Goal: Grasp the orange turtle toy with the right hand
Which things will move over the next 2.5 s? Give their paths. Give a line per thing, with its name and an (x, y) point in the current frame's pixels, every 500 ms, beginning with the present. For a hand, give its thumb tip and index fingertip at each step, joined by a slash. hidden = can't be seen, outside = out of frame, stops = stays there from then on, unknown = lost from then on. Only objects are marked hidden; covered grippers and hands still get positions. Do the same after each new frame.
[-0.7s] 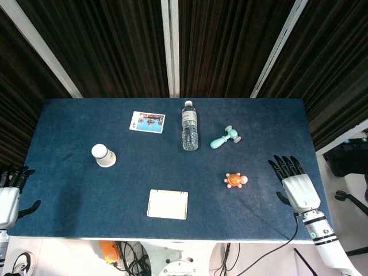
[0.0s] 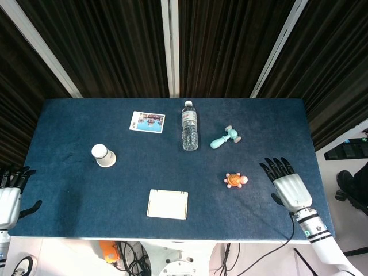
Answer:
left hand: (41, 201)/(35, 171) (39, 203)/(33, 172) (36, 204)/(30, 174) stops
right hand: (272, 194)/(260, 164) (248, 190)/(235, 162) (237, 187)/(227, 167) (233, 186)/(227, 173) (233, 187)/(227, 175) (236, 188)/(228, 173)

